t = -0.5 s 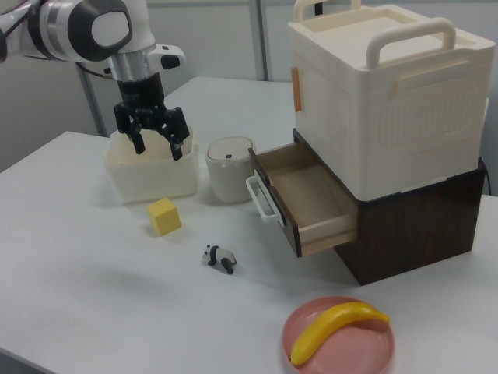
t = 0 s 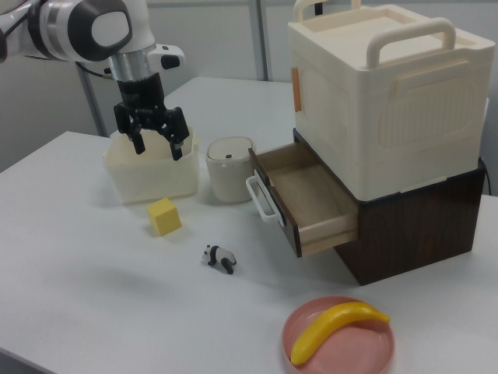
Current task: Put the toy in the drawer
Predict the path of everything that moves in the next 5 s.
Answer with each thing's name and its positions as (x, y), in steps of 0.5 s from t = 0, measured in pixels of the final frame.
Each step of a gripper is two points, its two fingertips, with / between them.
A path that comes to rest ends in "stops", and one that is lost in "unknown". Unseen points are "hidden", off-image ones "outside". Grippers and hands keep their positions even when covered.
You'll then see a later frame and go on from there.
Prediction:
toy panda: (220, 258) (220, 258) (220, 258) (220, 258) (220, 258) (220, 258) (220, 258) (221, 258) (221, 257) (221, 246) (217, 211)
gripper: (177, 158)/(143, 153) (177, 158)/(143, 153) (178, 158)/(143, 155) (188, 158)/(146, 163) (198, 171)/(156, 180) (216, 213)/(178, 227) (228, 245)/(192, 260) (239, 251)/(211, 269) (235, 254)/(221, 263) (233, 252)/(220, 261) (226, 232)/(212, 239)

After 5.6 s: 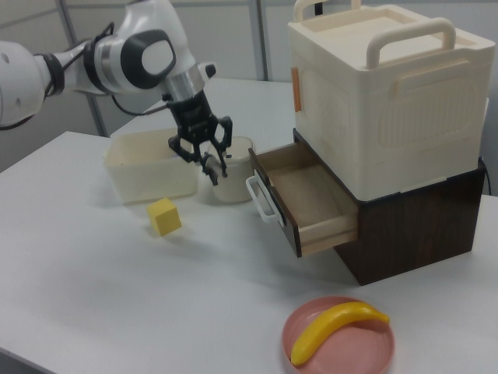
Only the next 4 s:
toy panda: (212, 168) (256, 167) (299, 167) (302, 180) (303, 193) (305, 206) stops
gripper: (224, 167)/(209, 173) (270, 151)/(254, 157) (313, 165)/(297, 172) (316, 184)/(298, 192) (310, 159)/(282, 173) (247, 148)/(218, 154) (201, 149)/(166, 149) (180, 148)/(148, 145) (177, 152)/(144, 147)

